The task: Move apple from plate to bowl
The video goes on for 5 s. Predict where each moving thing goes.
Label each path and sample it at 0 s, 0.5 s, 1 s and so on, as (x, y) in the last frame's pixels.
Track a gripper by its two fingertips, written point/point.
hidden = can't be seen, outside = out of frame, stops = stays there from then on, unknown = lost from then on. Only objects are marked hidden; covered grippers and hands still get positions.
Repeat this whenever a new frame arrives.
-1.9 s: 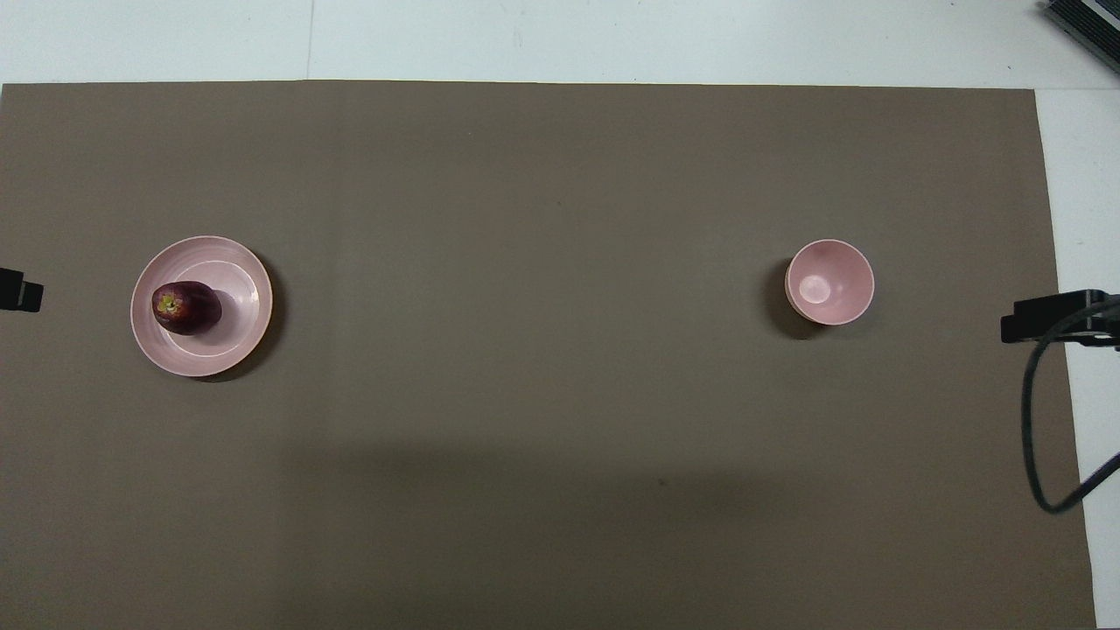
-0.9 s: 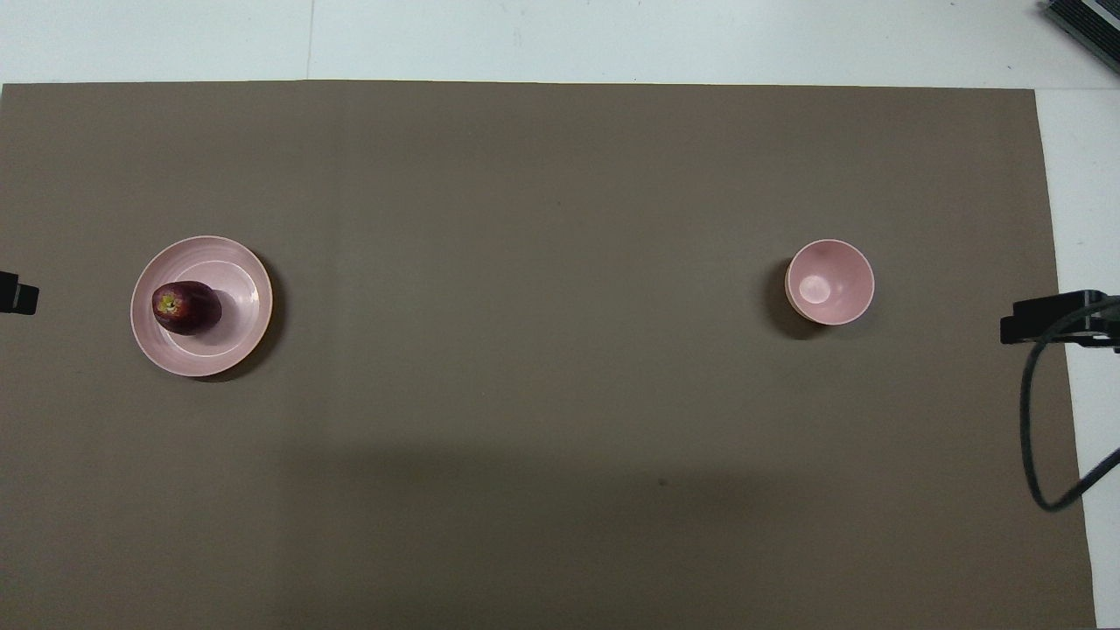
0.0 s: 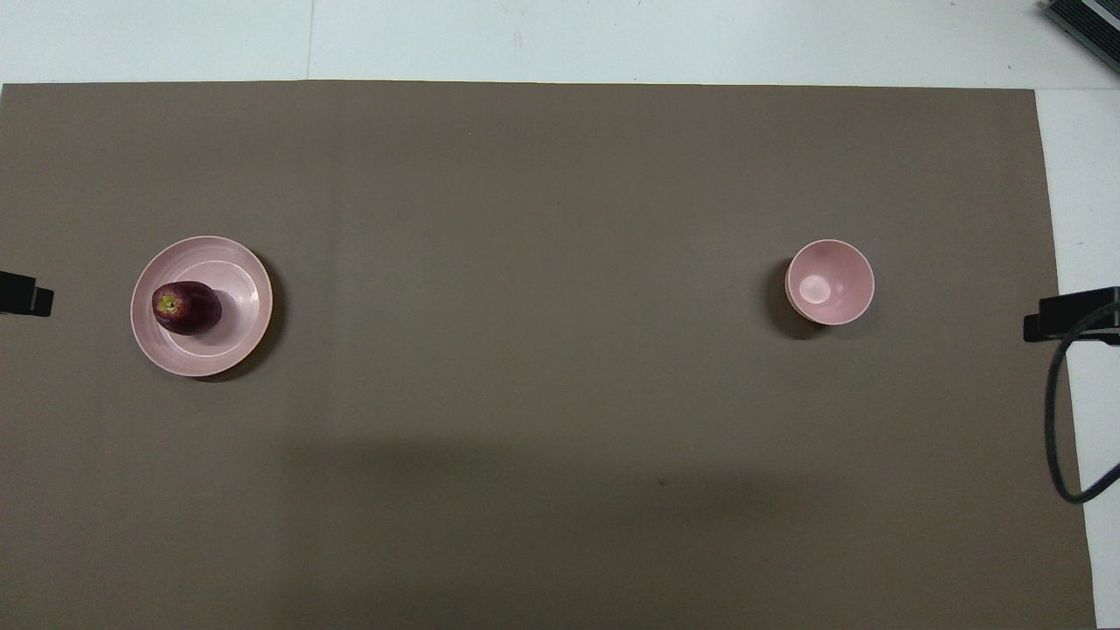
dark red apple: (185, 308) (185, 308) (185, 308) (185, 308) (185, 308) (184, 307) (208, 304) (244, 300) (384, 292) (474, 295) (529, 299)
robot's left gripper: (58, 302)/outside (113, 303)/(22, 299) (159, 295)/(78, 292) (182, 294)/(111, 294) (217, 296)/(153, 296) (216, 302)/(169, 301) (225, 299)/(179, 298) (314, 289)/(274, 294) (407, 277)/(377, 291) (496, 279)/(472, 299) (549, 287)/(523, 305)
robot's right gripper: outside/(1033, 329) outside/(1032, 329) outside/(1032, 329) outside/(1021, 329) outside/(1021, 329) outside/(1024, 329) (1118, 339)/(1013, 332) (972, 311)/(885, 328) (815, 360)/(739, 368) (732, 394)/(668, 362) (704, 351)/(681, 270)

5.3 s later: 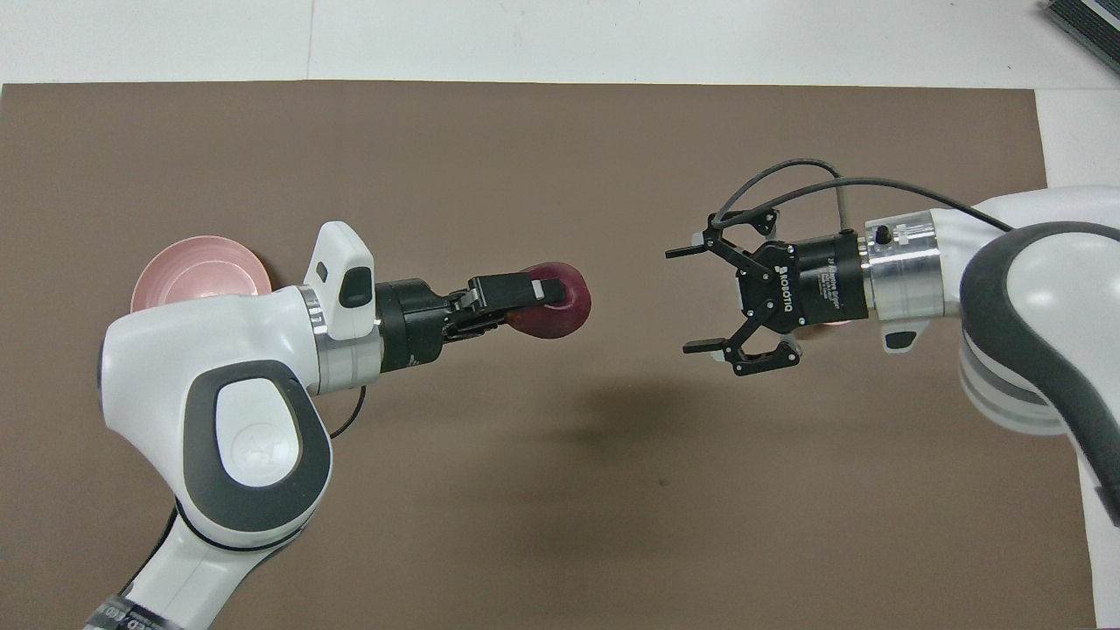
dark red apple: (549, 301) (558, 303) (564, 308) (565, 312) (568, 319) (591, 319) (652, 319) (731, 320) (821, 278) (839, 277) (833, 278)
robot's left gripper: (557, 286)/(530, 303) (568, 289)/(539, 305) (573, 294)/(544, 310) (577, 299)/(547, 315) (580, 303)/(549, 319) (579, 295)/(538, 318) (543, 280)/(499, 301) (493, 274)/(441, 286) (426, 277)/(365, 278) (327, 269)/(255, 258) (260, 260)/(176, 246)
robot's right gripper: (686, 342)/(670, 258) (610, 352)/(593, 269) (591, 354)/(574, 271) (577, 359)/(558, 277) (569, 351)/(554, 286) (616, 350)/(597, 289) (700, 351)/(669, 305) (772, 326)/(727, 304) (851, 279)/(802, 277) (868, 279)/(821, 280) (859, 279)/(813, 280)

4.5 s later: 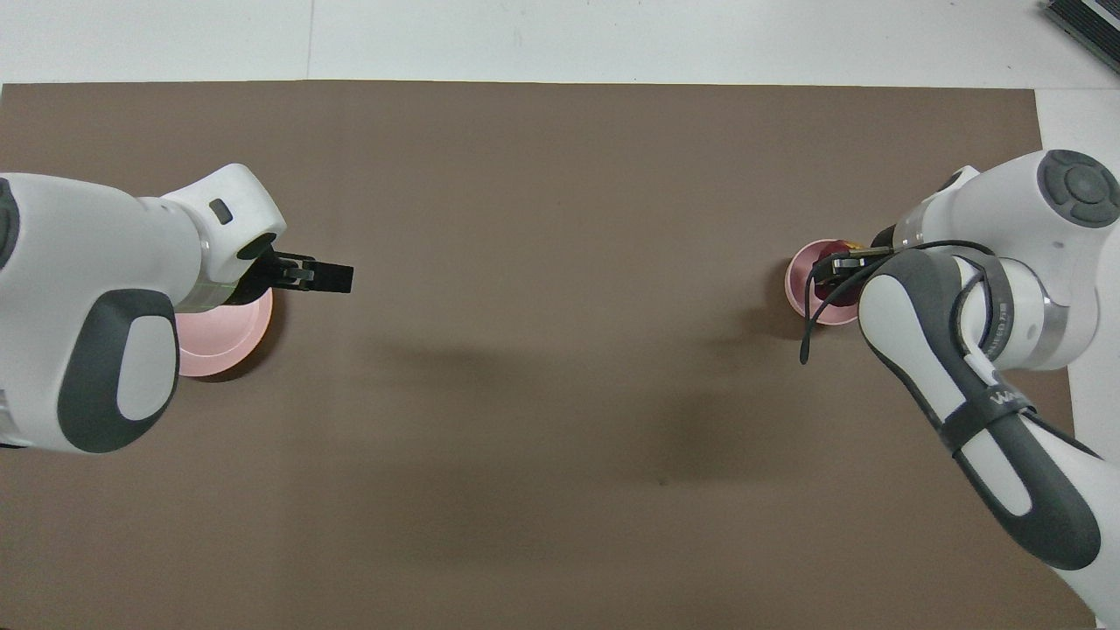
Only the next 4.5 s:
robot's left gripper: (316, 267)/(243, 254) (259, 259)/(176, 246) (221, 255)/(137, 247) (208, 252)/(124, 247) (185, 241)/(98, 235) (124, 262)/(24, 256) (113, 284)/(11, 278) (87, 290)/outside (82, 315)/outside (81, 322)/outside
robot's right gripper: (867, 279)/(820, 280) (858, 277)/(812, 279) (860, 276)/(804, 277) (869, 259)/(807, 261) (918, 255)/(847, 253) (1025, 284)/(935, 281) outside/(1020, 330) outside/(1024, 360) outside/(1032, 361) outside/(1030, 361)

